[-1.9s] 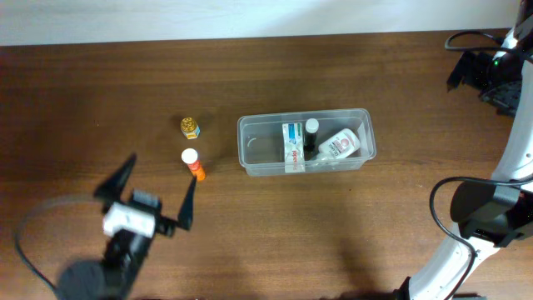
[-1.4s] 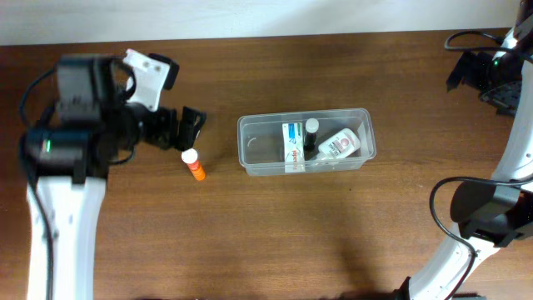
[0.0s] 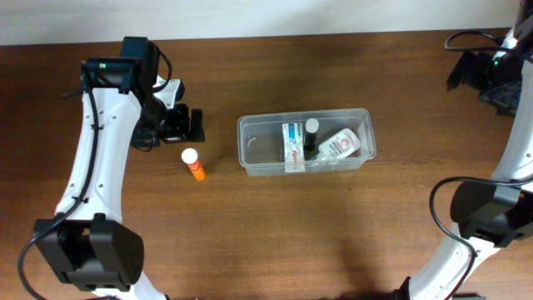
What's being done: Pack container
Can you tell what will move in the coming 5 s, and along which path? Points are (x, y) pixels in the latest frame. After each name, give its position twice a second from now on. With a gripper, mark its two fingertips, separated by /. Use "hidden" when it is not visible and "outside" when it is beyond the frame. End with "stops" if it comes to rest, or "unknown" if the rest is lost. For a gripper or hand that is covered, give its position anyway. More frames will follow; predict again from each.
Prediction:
orange tube with white cap: (194, 164) (194, 164) (194, 164) (194, 164) (194, 164) (194, 164) (194, 164) (193, 164) (192, 166) (190, 146) (222, 120)
robot's left gripper: (163, 144)/(204, 140) (163, 153)/(204, 148) (167, 161)/(207, 156) (171, 160)/(211, 156) (173, 167)/(212, 163) (176, 167)/(213, 163) (182, 168)/(206, 166) (185, 169)/(203, 167) (188, 169)/(199, 168) (186, 157)/(197, 156) (210, 86)/(223, 86)

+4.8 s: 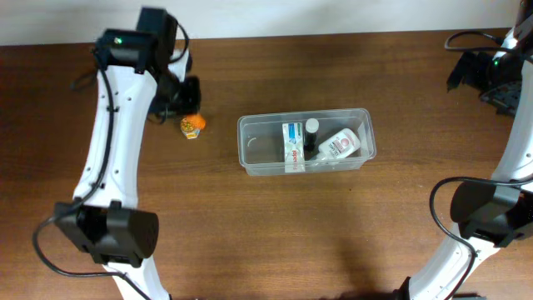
orange tube with white cap: (188, 114) (271, 129) (330, 142) (347, 139) (353, 131) (353, 141) (359, 146) (359, 151) stops
robot's left gripper: (185, 114)/(197, 112) (280, 85)/(293, 89) (339, 122)/(350, 128) (354, 111)/(365, 117) (356, 102)/(367, 108) (357, 122)/(367, 128) (363, 130)/(374, 137) (356, 134)/(374, 145) (356, 135)/(373, 146) (356, 120)/(374, 131) (351, 105)/(377, 120)

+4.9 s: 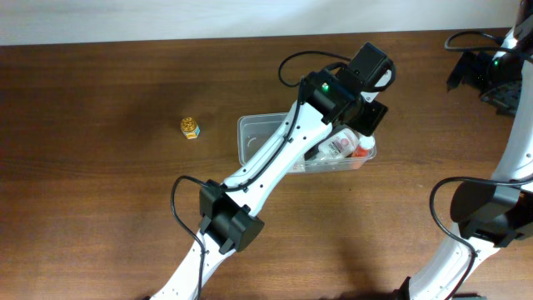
robot's left gripper: (352, 107)/(375, 120) (288, 79)/(329, 94) (183, 70)/(224, 67) (179, 117)/(215, 112) (169, 131)/(205, 125) (167, 130)/(202, 125) (170, 130)/(205, 125) (170, 130)/(205, 125) (172, 137)/(206, 132) (172, 134)/(207, 129) (176, 135)/(203, 131)

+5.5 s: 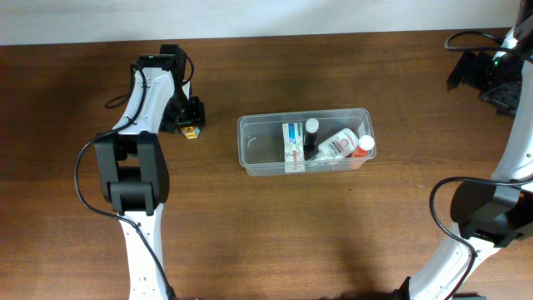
small jar with gold lid: (190, 127) (189, 128) (188, 129) (188, 129) (187, 129) (186, 131) (185, 131) (200, 117) (223, 109) (248, 120) (254, 134)
robot's left gripper: (177, 133)/(201, 129) (178, 135)/(200, 132) (179, 134)/(199, 131) (180, 132)/(199, 129) (181, 133)/(198, 130) (182, 133)/(197, 130) (181, 135)/(196, 133) (181, 107)/(197, 103) (224, 110)/(240, 109) (248, 117)/(265, 119) (256, 132)/(273, 135)

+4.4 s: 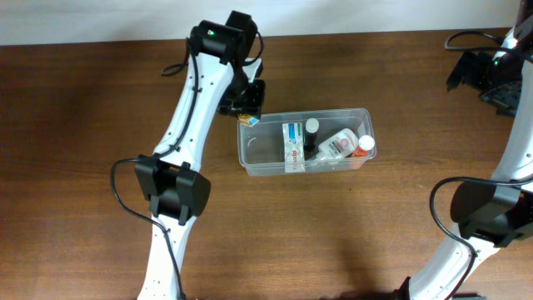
small jar with gold lid: (247, 118) (253, 132) (258, 146) (260, 147) (262, 146) (263, 145) (263, 145) (262, 147) stops
robot's left gripper: (245, 116)/(261, 117) (257, 129)/(274, 132) (255, 144)/(271, 148) (256, 148)/(272, 151) (259, 143)/(274, 146) (259, 142)/(274, 145) (258, 142)/(274, 145) (256, 141)/(272, 145) (252, 142)/(277, 147) (253, 118)/(281, 124) (235, 89)/(278, 99)

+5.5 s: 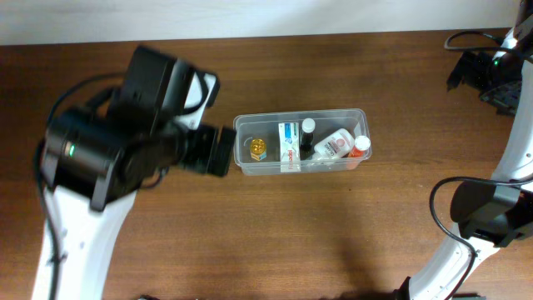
robot's left gripper: (177, 136)/(229, 149) (174, 165)/(223, 175) (181, 200)/(225, 207) (196, 173)/(237, 188) (198, 183)/(236, 199) (185, 199)/(223, 212) (166, 191)/(207, 201) (149, 189)/(192, 194) stops

